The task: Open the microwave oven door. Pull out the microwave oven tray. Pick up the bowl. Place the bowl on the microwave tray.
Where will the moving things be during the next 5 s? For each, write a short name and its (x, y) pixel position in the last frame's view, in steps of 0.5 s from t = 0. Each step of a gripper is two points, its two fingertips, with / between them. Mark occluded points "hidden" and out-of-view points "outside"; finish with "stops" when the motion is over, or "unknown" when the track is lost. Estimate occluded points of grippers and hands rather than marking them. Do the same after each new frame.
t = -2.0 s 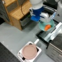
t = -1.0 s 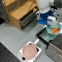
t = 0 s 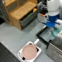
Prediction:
teal bowl: (60, 31) (59, 31) (59, 32) stops
gripper: (55, 29)/(55, 29) (54, 29)/(54, 29) (54, 29)/(54, 29) (52, 27)/(57, 30) (51, 22)/(58, 25) (47, 22)/(54, 24) (42, 25)/(48, 27) (39, 27)/(46, 29) (37, 29)/(43, 30) (36, 30)/(43, 32) (36, 32)/(42, 33)

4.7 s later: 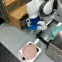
teal bowl: (58, 32) (58, 32) (58, 32) (58, 32) (58, 32) (58, 32) (58, 32) (60, 32) (61, 33) hidden hidden
black-framed glass oven door: (50, 32) (50, 32) (50, 32) (50, 32) (51, 31) (51, 31) (52, 30) (53, 30) (54, 29) (57, 30) (60, 30)
silver oven tray: (56, 33) (56, 33) (56, 33) (56, 33) (56, 33) (56, 33) (56, 33) (58, 34) (60, 36) hidden hidden
gripper: (36, 31)/(42, 32) (36, 33)/(42, 34) (37, 34)/(43, 35) (39, 35)/(44, 35) (40, 35)/(45, 35) (40, 35)/(46, 35) (41, 34)/(47, 35) (44, 33)/(49, 34) (46, 32)/(51, 33) (51, 32)/(57, 33) (54, 32)/(60, 33)

